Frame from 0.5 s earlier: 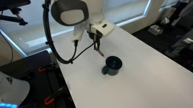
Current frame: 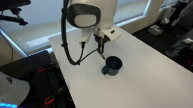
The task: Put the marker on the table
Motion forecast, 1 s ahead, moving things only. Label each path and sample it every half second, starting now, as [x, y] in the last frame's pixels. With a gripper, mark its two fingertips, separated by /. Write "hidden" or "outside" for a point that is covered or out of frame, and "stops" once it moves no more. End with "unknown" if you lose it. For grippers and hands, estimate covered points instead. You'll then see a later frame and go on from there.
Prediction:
red marker: [102, 55] [104, 57] [104, 59]
gripper: [101, 53]/[101, 51] [103, 55]/[103, 53] [105, 58]/[105, 54]

